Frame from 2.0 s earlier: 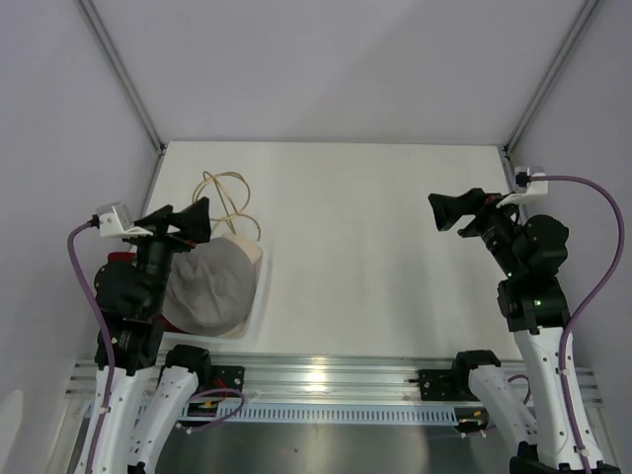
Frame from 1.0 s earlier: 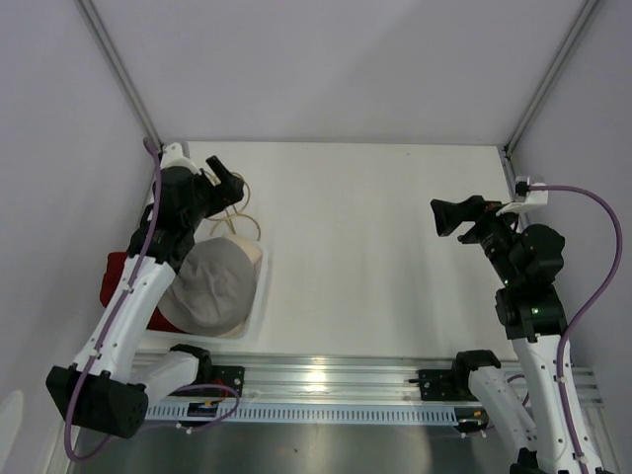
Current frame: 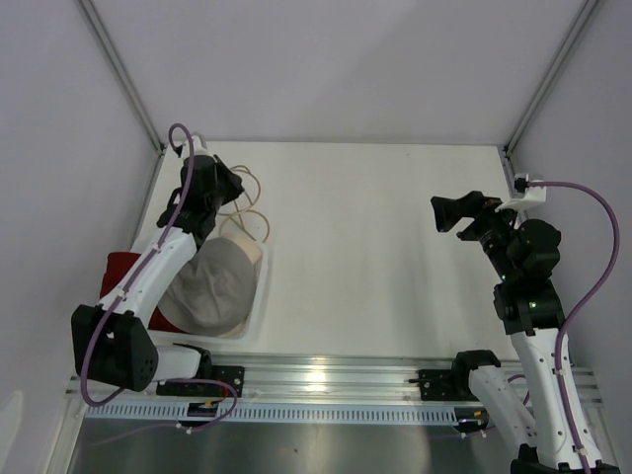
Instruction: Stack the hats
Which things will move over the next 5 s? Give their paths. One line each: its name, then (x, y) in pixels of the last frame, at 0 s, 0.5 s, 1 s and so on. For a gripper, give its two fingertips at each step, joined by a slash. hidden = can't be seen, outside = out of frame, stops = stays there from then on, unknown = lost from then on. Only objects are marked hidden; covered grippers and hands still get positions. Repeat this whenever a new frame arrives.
gold wire hat stand: (238, 204) (276, 213) (358, 267) (365, 286) stops
gray bucket hat: (205, 286) (205, 286) (205, 286) (205, 286) (205, 286) (205, 286) (207, 285) (215, 275) (244, 235) (335, 234) (384, 255)
robot's left gripper: (236, 180)/(239, 179) (280, 189)/(280, 189) (362, 251)/(362, 251) (364, 265)/(364, 265) (335, 256)/(365, 275) (229, 225)/(262, 218) (194, 279)/(225, 260) (213, 277)/(213, 277) (218, 231)/(218, 231) (326, 228)/(326, 228) (383, 246)/(383, 246)
robot's right gripper: (436, 197)/(468, 200) (450, 194)/(482, 203) (455, 201)/(487, 214) (454, 202)/(485, 215) (445, 208)/(474, 219) (437, 208)/(466, 215) (428, 211)/(456, 217) (428, 212)/(456, 218) (430, 210)/(458, 219) (444, 210)/(473, 224) (461, 216)/(490, 236)

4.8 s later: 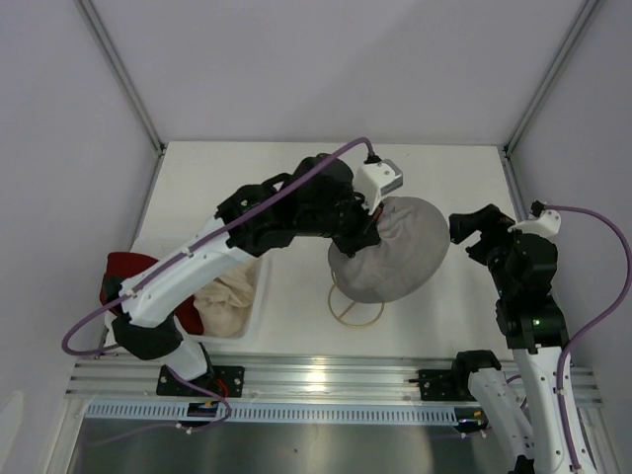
gray bucket hat: (389, 250) (376, 263) (363, 275) (355, 283) stops
beige bucket hat: (226, 285) (226, 285) (226, 285) (226, 285) (226, 285) (226, 285) (226, 285) (224, 280) (268, 232) (337, 230) (362, 242)
robot's left gripper: (378, 239)/(378, 239) (376, 256)/(376, 256) (371, 247)/(396, 277) (236, 236)/(271, 231) (204, 278)/(232, 256) (230, 284)/(244, 269) (233, 288)/(242, 278) (230, 276)/(230, 276) (257, 232)/(257, 232) (322, 240)/(322, 240) (359, 252)/(359, 252)
robot's right gripper: (454, 215)/(483, 232) (468, 218)/(497, 240) (445, 228)/(472, 244) (423, 229)/(448, 238) (419, 229)/(444, 236) (417, 231)/(442, 239) (416, 231)/(441, 239) (417, 231)/(442, 239) (425, 226)/(452, 238) (436, 219)/(463, 231) (433, 222)/(455, 222)

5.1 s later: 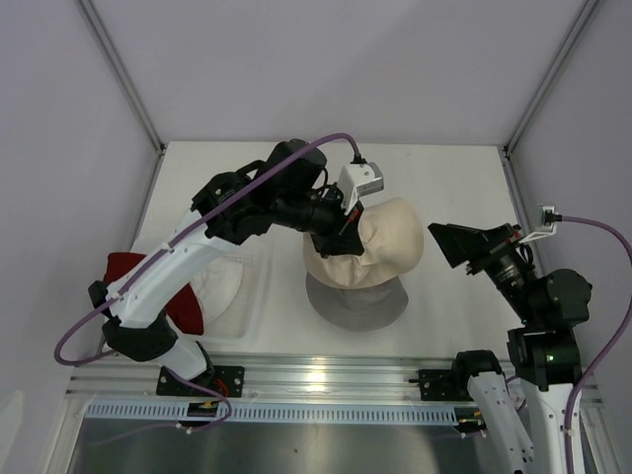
beige bucket hat: (364, 245) (364, 246) (365, 250) (370, 255) (372, 262) (372, 268) (373, 267) (376, 264) (381, 259) (378, 261) (372, 272)
robot's left gripper: (363, 251)/(363, 251) (377, 249)/(377, 249) (380, 244)/(382, 247) (277, 209)/(312, 216) (279, 261)/(299, 247) (313, 266)/(325, 250) (314, 276)/(324, 260) (327, 262)/(327, 262) (327, 253)/(327, 253) (321, 262)/(321, 262) (311, 281)/(311, 281)
robot's right gripper: (433, 222)/(447, 223) (423, 221)/(429, 226) (413, 225)/(413, 225) (419, 239)/(419, 239) (418, 272)/(418, 272) (416, 280)/(416, 280) (416, 279)/(416, 279) (416, 280)/(416, 280) (423, 274)/(423, 274) (426, 267)/(426, 267) (418, 279)/(418, 279)

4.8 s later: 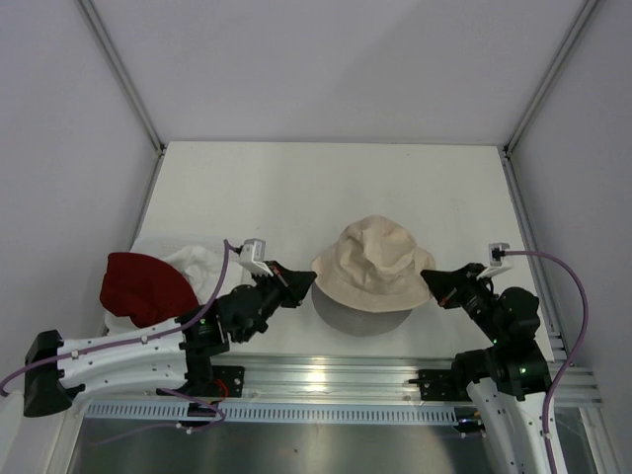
beige bucket hat: (373, 267) (370, 280) (369, 288) stops
robot's left gripper: (314, 272)/(314, 272) (316, 294)/(316, 294) (315, 306)/(315, 306) (304, 313)/(304, 313) (282, 272)/(304, 266) (303, 269)/(317, 266) (321, 287)/(329, 286) (300, 285)/(315, 284) (199, 261)/(224, 237) (192, 275)/(208, 252) (178, 270)/(194, 243)
robot's right gripper: (424, 270)/(424, 270) (417, 284)/(417, 284) (413, 292)/(413, 292) (403, 296)/(425, 307) (430, 255)/(457, 273) (408, 231)/(433, 242) (389, 235)/(414, 240) (420, 221)/(453, 230) (432, 220)/(466, 230) (425, 224)/(458, 233) (421, 225)/(454, 233)

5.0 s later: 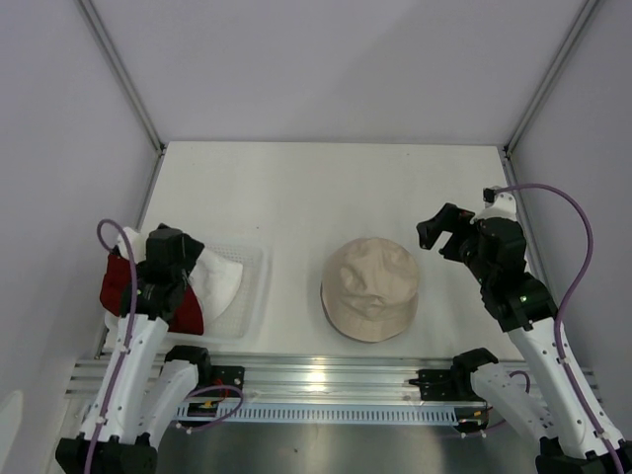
dark red bucket hat: (151, 293) (152, 293) (152, 290) (152, 286) (206, 221) (281, 222) (343, 232) (367, 252) (379, 262) (382, 273) (380, 282)
robot's left gripper: (174, 270)/(191, 242) (119, 304)/(122, 265) (121, 313)/(122, 286) (126, 282)/(126, 282) (176, 209)/(176, 209) (267, 199)/(267, 199) (336, 208)/(336, 208) (371, 233)/(371, 233) (381, 247)/(381, 247) (383, 254)/(383, 254) (372, 258)/(380, 265)
robot's right gripper: (421, 225)/(454, 233) (415, 225)/(446, 234) (399, 228)/(427, 236) (397, 227)/(425, 235) (403, 226)/(431, 235) (414, 216)/(441, 223) (418, 221)/(438, 231) (428, 230)/(441, 240) (422, 242)/(425, 245) (426, 264)/(426, 264) (423, 288)/(423, 289)

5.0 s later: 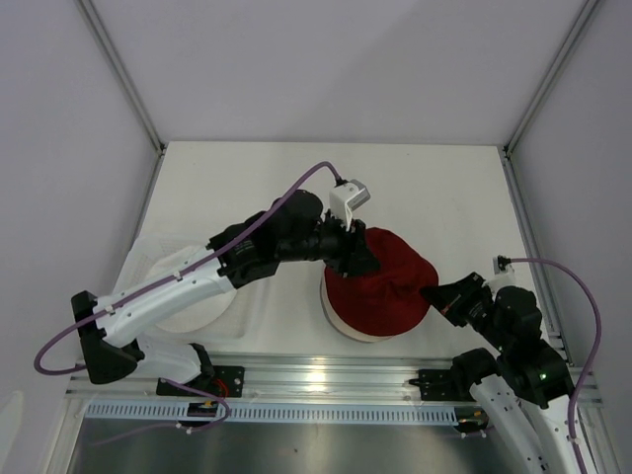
dark red bucket hat: (380, 282) (376, 283) (375, 284) (375, 284) (376, 284) (376, 282) (372, 283) (367, 283) (362, 284) stops
robot's left gripper: (372, 257)/(380, 264) (320, 239)/(346, 244) (321, 253)/(341, 249) (319, 261)/(330, 255) (326, 263)/(335, 258) (335, 261)/(335, 261) (324, 267)/(324, 267) (324, 272)/(324, 272) (316, 279)/(316, 279) stops
robot's right gripper: (422, 289)/(423, 290) (418, 294)/(419, 295) (416, 295)/(418, 296) (416, 293)/(418, 294) (415, 291)/(416, 293) (414, 291)/(416, 293) (409, 291)/(411, 293) (403, 293)/(416, 300) (421, 261)/(443, 271) (408, 252)/(427, 263) (395, 239)/(411, 250)

